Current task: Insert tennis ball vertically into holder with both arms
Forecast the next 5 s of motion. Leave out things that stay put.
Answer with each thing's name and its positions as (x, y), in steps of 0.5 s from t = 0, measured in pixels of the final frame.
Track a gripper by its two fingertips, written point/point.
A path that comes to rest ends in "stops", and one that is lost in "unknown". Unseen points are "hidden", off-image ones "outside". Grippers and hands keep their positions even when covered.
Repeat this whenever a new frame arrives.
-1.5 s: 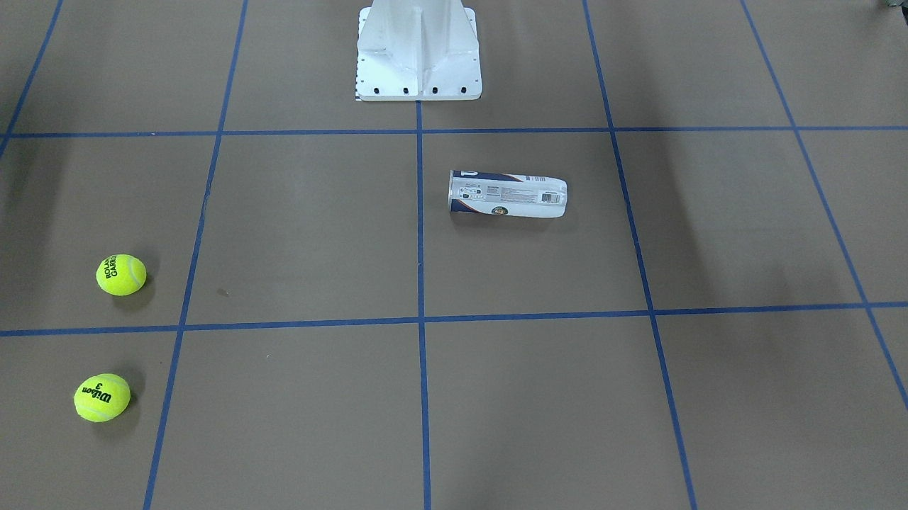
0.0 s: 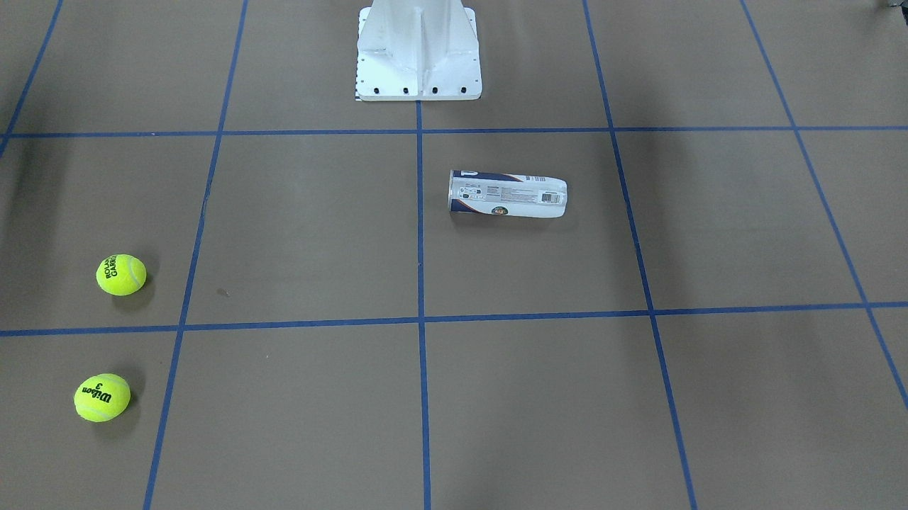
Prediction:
robot's left gripper: outside outside outside outside (854, 279)/(781, 225) (650, 251)/(607, 192) (545, 221)/(526, 166) (521, 217)/(512, 163) (500, 216)/(494, 167) (478, 180)/(477, 139) (458, 182)/(460, 142)

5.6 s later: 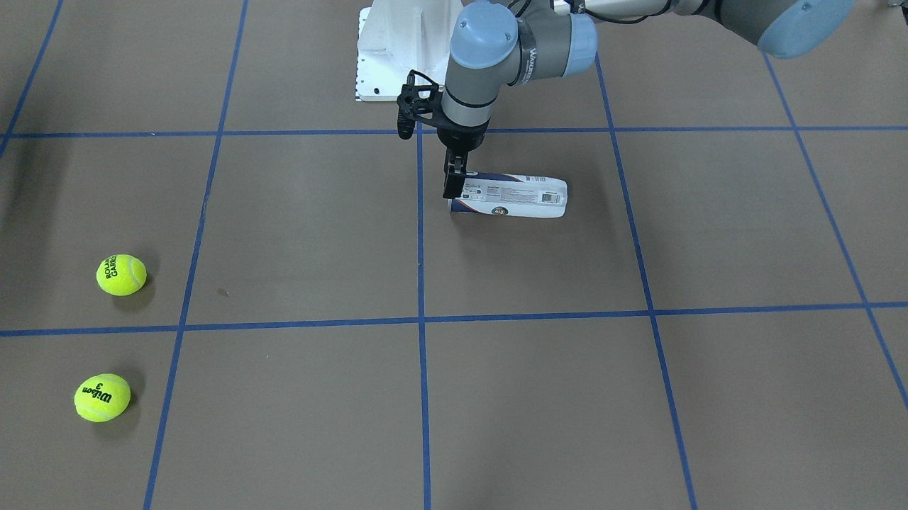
white tennis ball can: (508, 194) (508, 194) (508, 196) (509, 199) (509, 202) (509, 204) (508, 194) (499, 182) (462, 171) (421, 162) (408, 169)
robot's left gripper: (449, 198)/(452, 159) (451, 205)/(454, 166) (447, 222)/(450, 183) (450, 226)/(452, 188) (452, 228)/(454, 190) (455, 229)/(456, 192) (453, 227)/(454, 196) (440, 203)/(441, 169) (398, 172)/(398, 134) (367, 159)/(364, 118) (372, 187)/(361, 146)

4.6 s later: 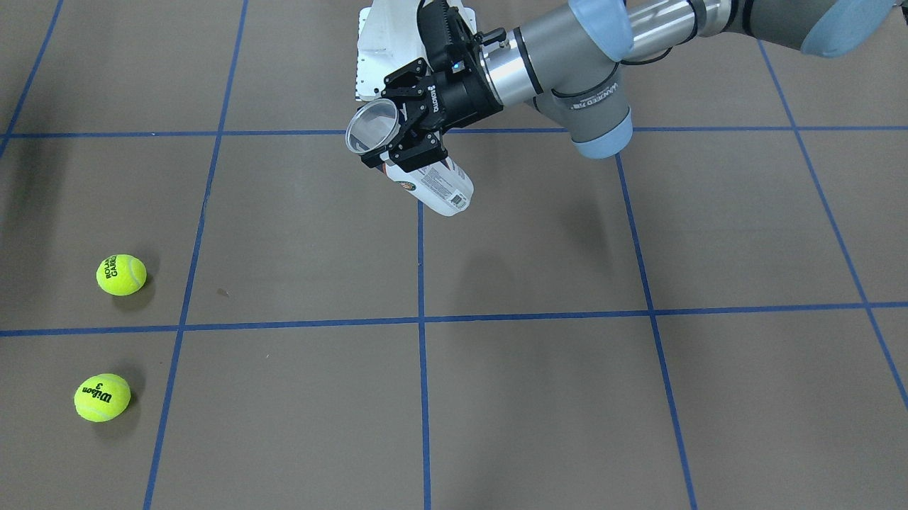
white tennis ball can: (413, 160) (407, 171) (400, 183) (397, 187) (396, 185) stops
Roland Garros tennis ball: (121, 275) (121, 275) (121, 275) (121, 275) (121, 275) (121, 275) (121, 275) (121, 274) (140, 255) (158, 235) (177, 216)
robot's left gripper: (365, 162)/(362, 121) (374, 190)/(362, 149) (381, 194)/(366, 153) (379, 190)/(364, 150) stops
robot's right gripper: outside outside outside outside (96, 278)/(36, 276) (143, 271)/(86, 270) (144, 272)/(88, 272) (147, 278)/(94, 279) (146, 281)/(107, 282) (162, 266)/(123, 270) (204, 222)/(162, 226)

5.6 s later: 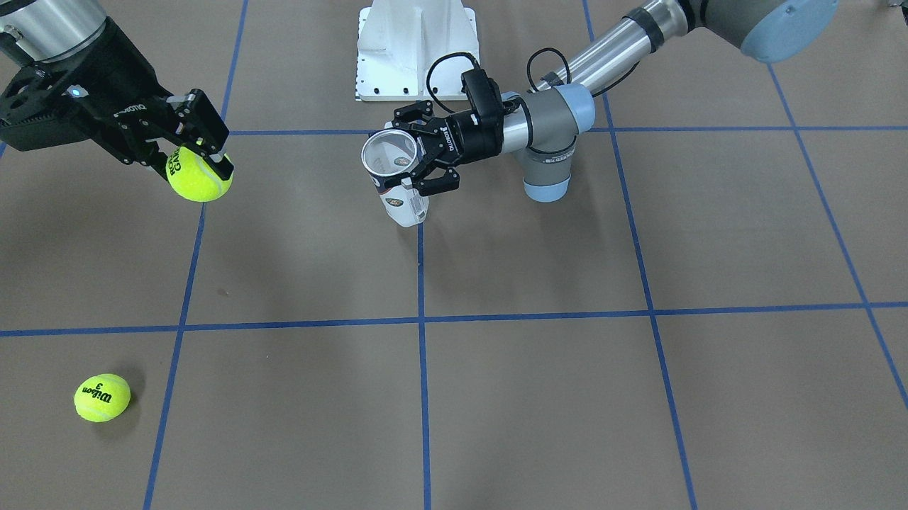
Roland Garros tennis ball: (200, 173) (221, 155) (238, 146) (254, 138) (270, 130) (279, 129) (286, 129) (310, 129) (344, 131) (370, 142) (396, 153)
robot's right gripper: (229, 177)/(185, 183) (253, 159)/(208, 166) (269, 150)/(224, 156) (283, 142)/(237, 149) (300, 134)/(254, 141) (309, 133)/(264, 140) (316, 134)/(271, 141) (344, 130)/(298, 136) (397, 145)/(352, 147) (421, 156)/(377, 154) (421, 165)/(378, 162)

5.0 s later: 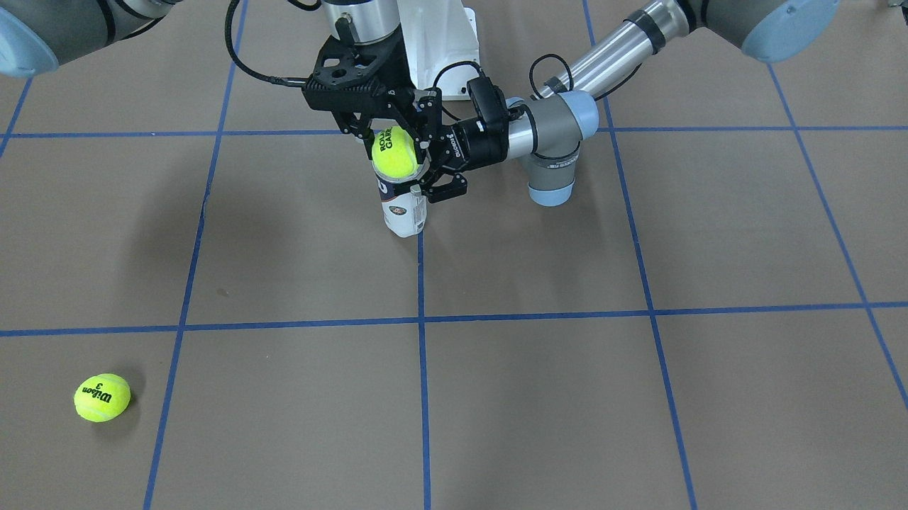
Roland Garros tennis ball: (397, 153) (401, 177) (402, 199) (403, 217) stops
Wilson tennis ball: (102, 397) (102, 397) (102, 397) (102, 397) (102, 397) (102, 397) (102, 397) (102, 397) (102, 397) (137, 359) (175, 319)
robot's right gripper: (421, 165)/(378, 162) (427, 162)/(370, 157) (429, 158)/(369, 154) (377, 177)/(311, 178) (216, 273)/(137, 278) (102, 421)/(21, 433) (104, 424)/(33, 438) (133, 396)/(69, 409) (140, 390)/(77, 402) (144, 393)/(98, 401) (203, 331)/(157, 335)

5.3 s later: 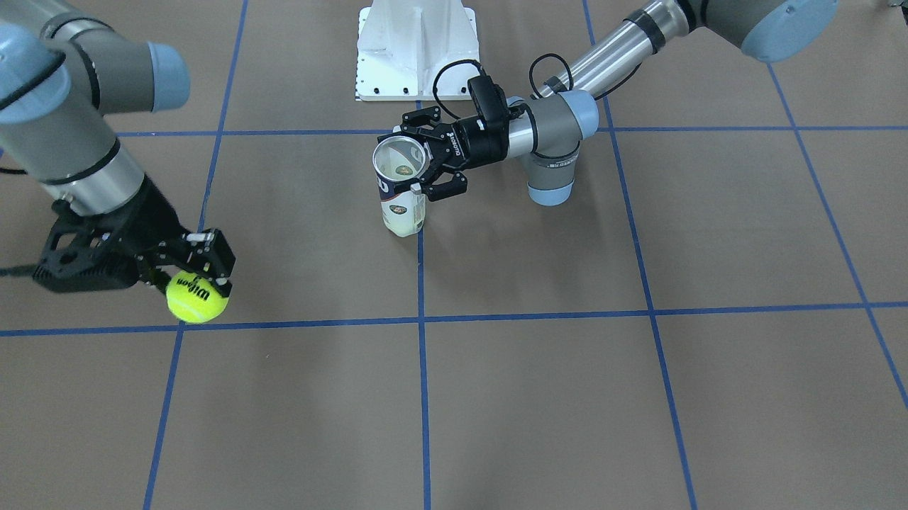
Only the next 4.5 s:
Wilson tennis ball: (197, 295) (307, 213) (383, 158) (391, 157) (399, 156) (401, 166) (401, 177) stops
robot's left gripper: (391, 188)/(378, 147) (391, 188)/(378, 147) (391, 188)/(378, 146) (391, 187)/(378, 146) (391, 187)/(378, 146) (391, 187)/(377, 146) (391, 187)/(377, 144) (390, 186)/(376, 143) (387, 176)/(372, 129) (379, 147)/(365, 96)
robot's right gripper: (259, 259)/(213, 261) (368, 192)/(324, 191) (413, 153)/(370, 149) (423, 143)/(381, 139) (434, 137)/(376, 132) (430, 132)/(370, 129) (405, 145)/(343, 142) (320, 174)/(252, 174) (200, 217)/(123, 220) (111, 253)/(26, 257)

